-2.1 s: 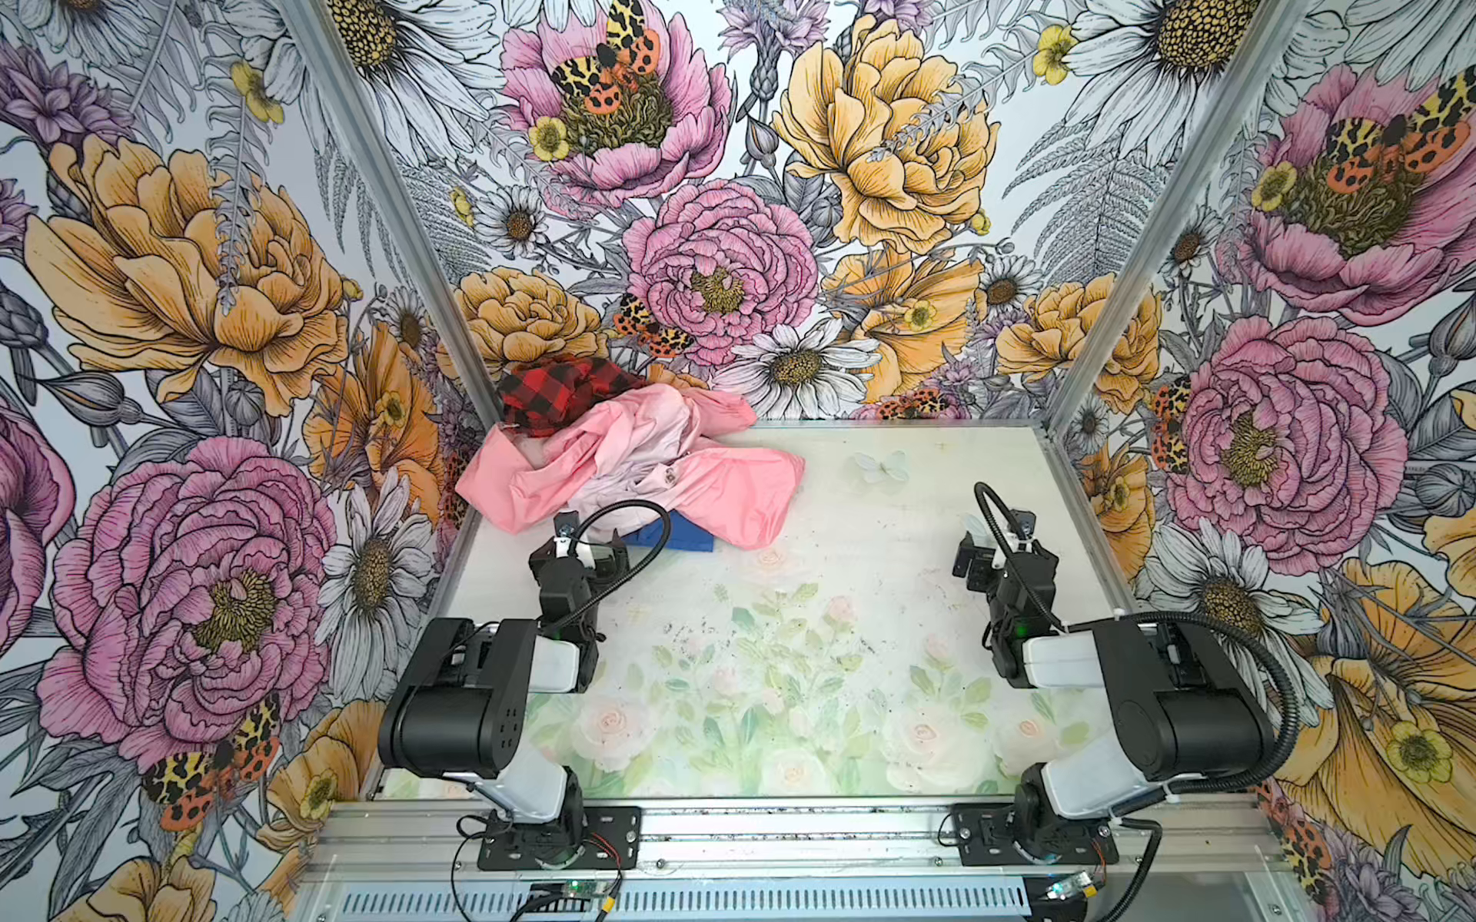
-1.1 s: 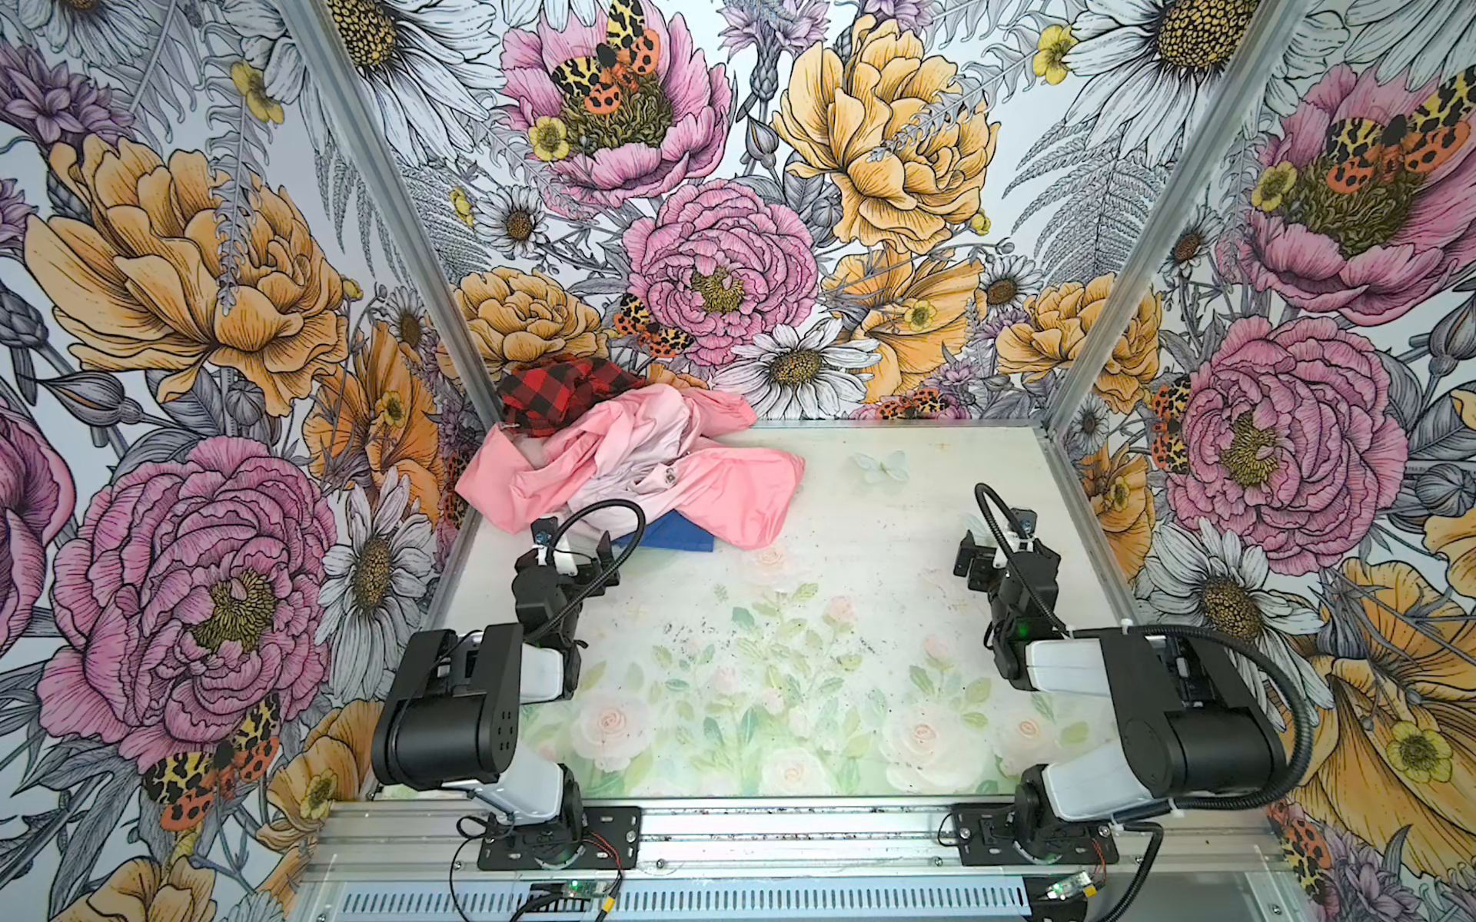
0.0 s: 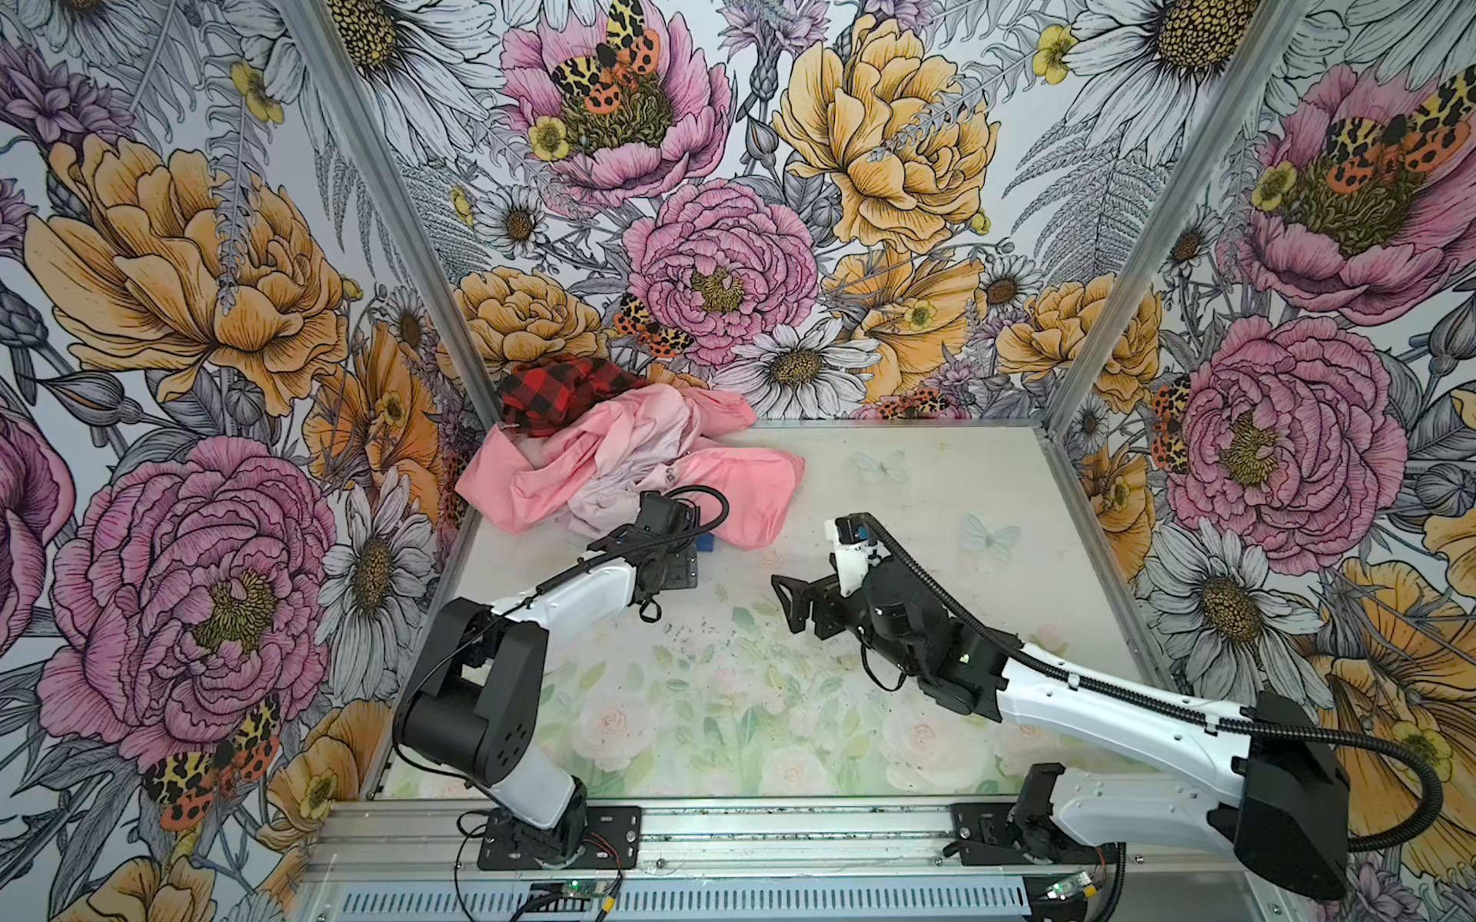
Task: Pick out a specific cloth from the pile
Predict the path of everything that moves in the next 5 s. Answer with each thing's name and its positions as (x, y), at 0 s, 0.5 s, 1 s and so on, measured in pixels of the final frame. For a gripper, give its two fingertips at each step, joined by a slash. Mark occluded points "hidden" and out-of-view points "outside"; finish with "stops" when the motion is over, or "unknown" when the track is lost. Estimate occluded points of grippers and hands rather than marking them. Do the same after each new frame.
blue cloth: (662, 521) hidden hidden hidden hidden (682, 484) (734, 392) (1008, 482) (995, 555) (982, 629) (983, 665)
pink and white cloth: (632, 468) (632, 468) (632, 468) (632, 468) (631, 468) (647, 465) (690, 459) (676, 484) stops
robot's left gripper: (633, 569)/(684, 566) (648, 539)/(696, 549) (635, 530)/(677, 551) (639, 525)/(662, 539) (640, 530)/(644, 531) (619, 395)/(624, 396) (721, 215)/(730, 219) (951, 289)/(957, 293) (965, 417)/(968, 420) (1033, 541)/(1035, 544) (862, 533)/(906, 579)
robot's right gripper: (774, 578)/(829, 559) (796, 567)/(852, 550) (797, 571)/(855, 553) (794, 574)/(852, 556) (798, 572)/(855, 554) (811, 573)/(867, 557) (808, 579)/(863, 563) (979, 590)/(1023, 597) (992, 590)/(1050, 603) (1033, 586)/(1089, 606) (995, 583)/(1063, 603)

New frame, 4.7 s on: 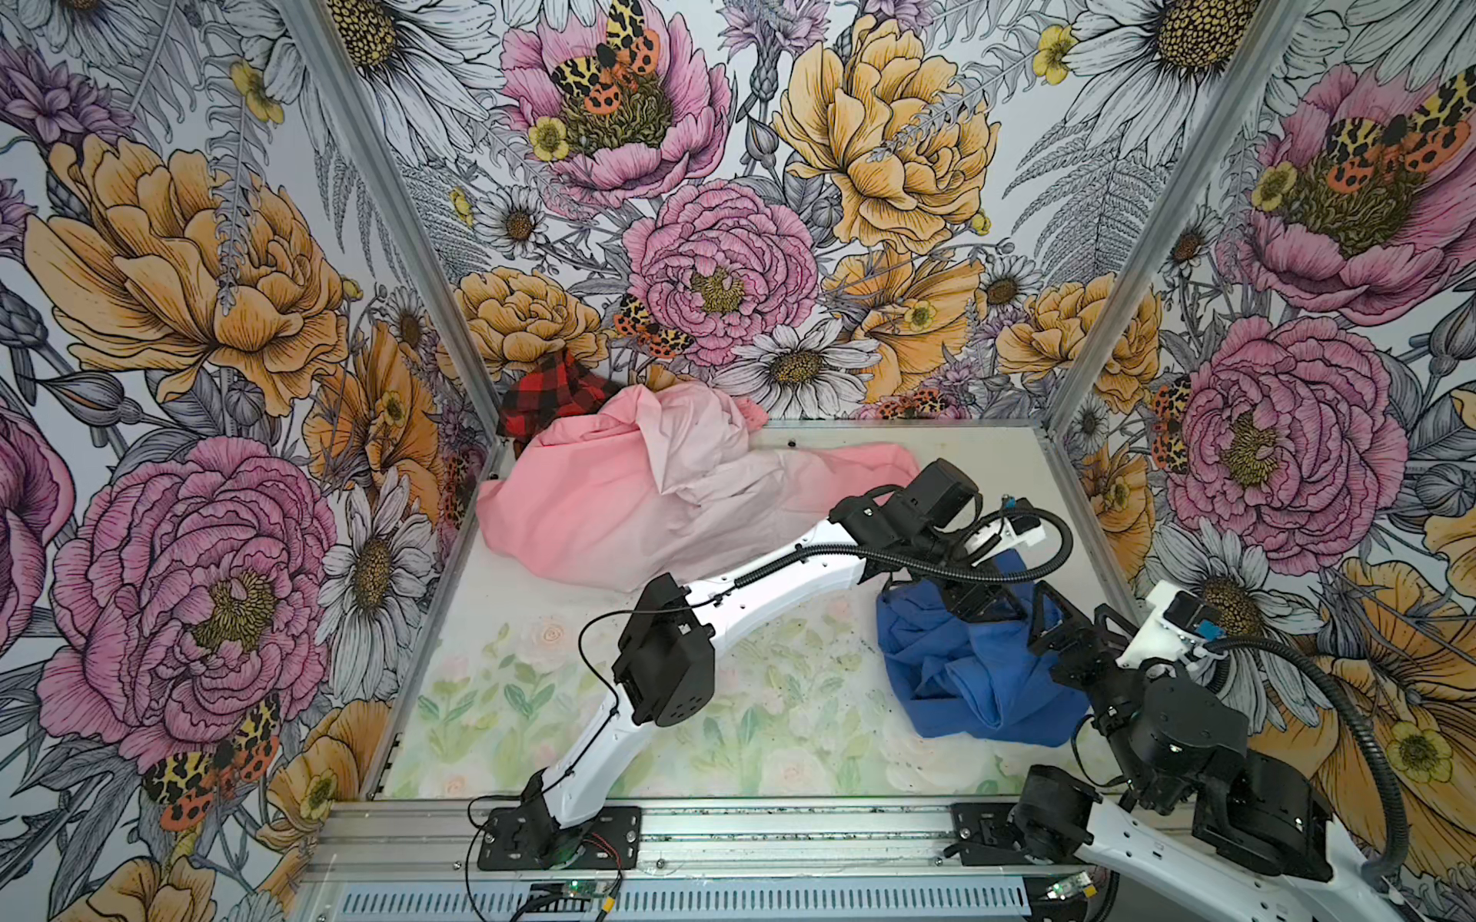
blue cloth: (985, 650) (982, 674) (983, 688) (985, 688) (997, 647) (1032, 569) (1058, 547) (1008, 606) stops
robot's left gripper: (1005, 586)/(1021, 613) (787, 514)/(839, 554) (759, 551)/(808, 590) (766, 548)/(814, 587) (770, 547)/(818, 586) (778, 525)/(827, 565) (777, 522)/(825, 562) (778, 524)/(826, 564) (783, 527)/(829, 568) (802, 546)/(839, 595) (794, 551)/(832, 598)
robot's right gripper: (1035, 584)/(1093, 606) (959, 586)/(1026, 606) (903, 620)/(967, 626) (918, 635)/(943, 636) (1006, 544)/(1010, 545) (1259, 275)/(1263, 277) (1272, 236)/(1278, 238) (1108, 460)/(1112, 461) (1079, 575)/(1086, 577) (995, 575)/(1070, 583) (908, 602)/(976, 588)

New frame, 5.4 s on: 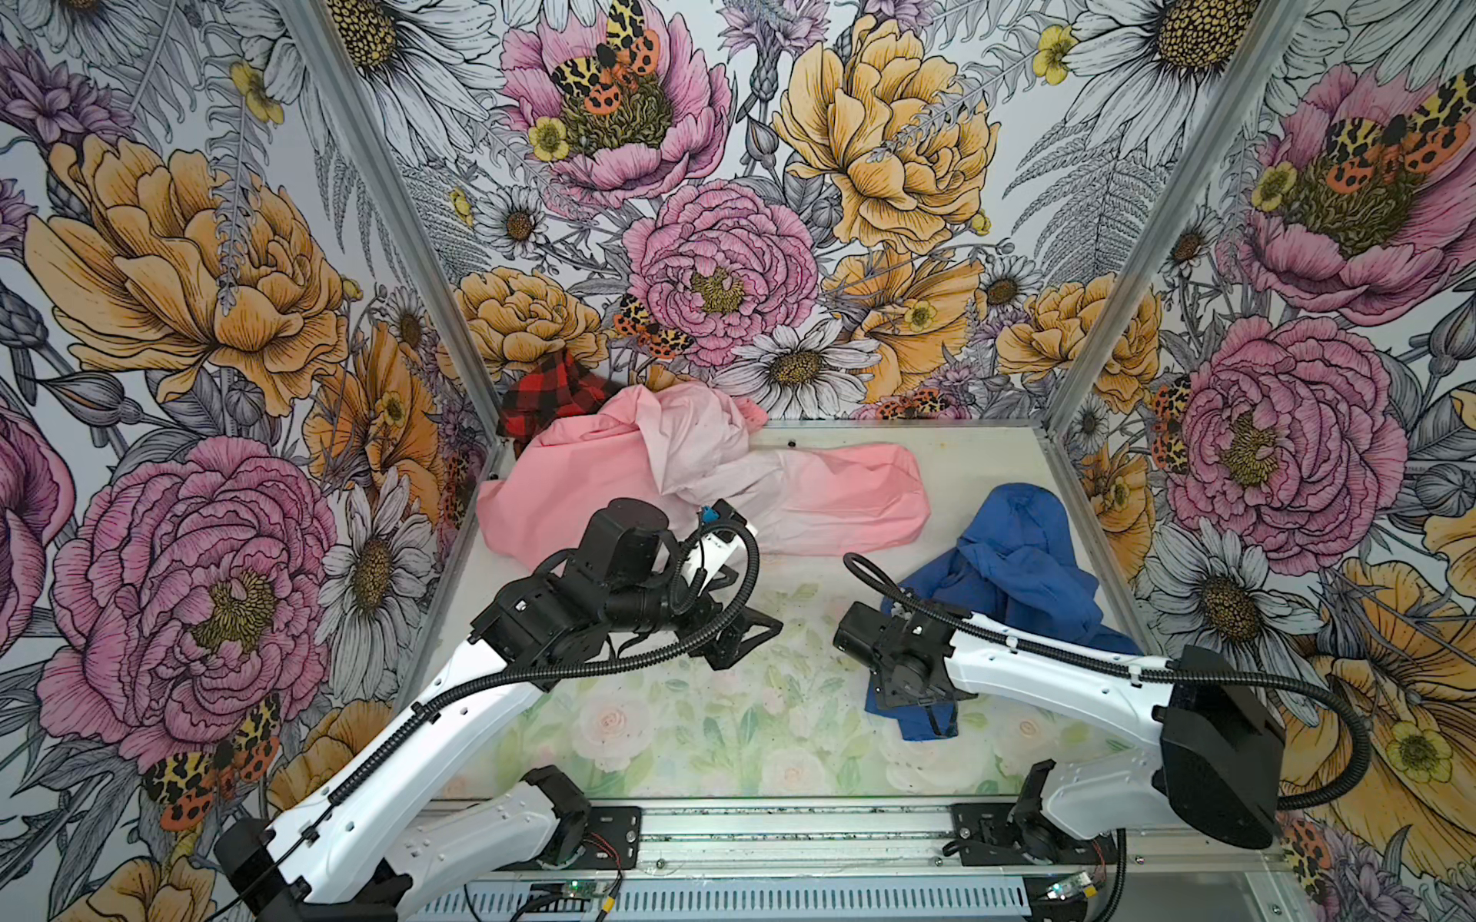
blue cloth: (1008, 609) (1012, 606) (1024, 605) (1047, 606) (1046, 611) (1044, 616) (1048, 624) (1035, 610) (1027, 581) (1023, 529) (1022, 474)
robot's left gripper: (737, 579)/(779, 627) (731, 587)/(773, 632) (731, 581)/(773, 629) (756, 580)/(797, 627) (764, 569)/(803, 618) (766, 560)/(805, 611) (778, 570)/(816, 621) (779, 569)/(816, 621) (771, 566)/(807, 620) (771, 562)/(810, 610) (771, 547)/(813, 590)
robot's right gripper: (893, 686)/(951, 678) (886, 704)/(909, 703) (897, 585)/(899, 585) (1093, 574)/(1095, 575) (1098, 638)/(1100, 639) (1066, 640)/(1127, 650) (970, 555)/(1041, 562) (966, 613)/(1029, 614) (990, 607)/(996, 611) (999, 472)/(1005, 477) (989, 448)/(995, 452)

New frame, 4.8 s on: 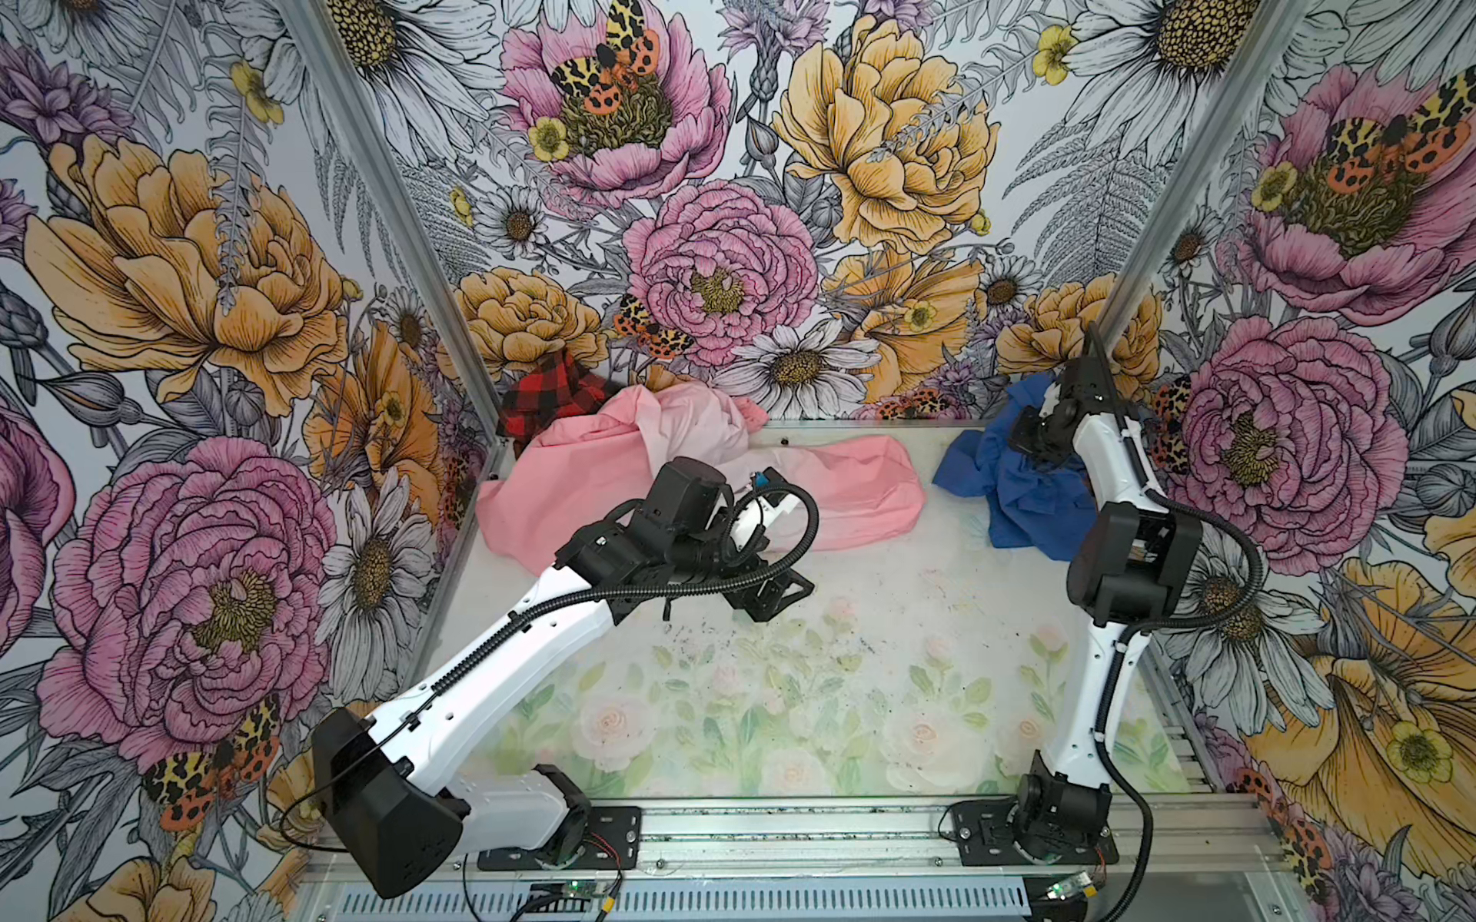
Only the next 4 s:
robot's left gripper: (769, 546)/(810, 590) (780, 551)/(821, 596) (799, 545)/(840, 595) (796, 539)/(839, 590) (733, 518)/(787, 549) (565, 569)/(629, 562) (545, 552)/(608, 541) stops
robot's right gripper: (1011, 441)/(1018, 445) (987, 461)/(990, 467) (1000, 479)/(1005, 495) (1021, 499)/(1042, 538) (1002, 493)/(1041, 521) (971, 558)/(1030, 572) (965, 551)/(1025, 558) (965, 543)/(1025, 550) (968, 539)/(1027, 547)

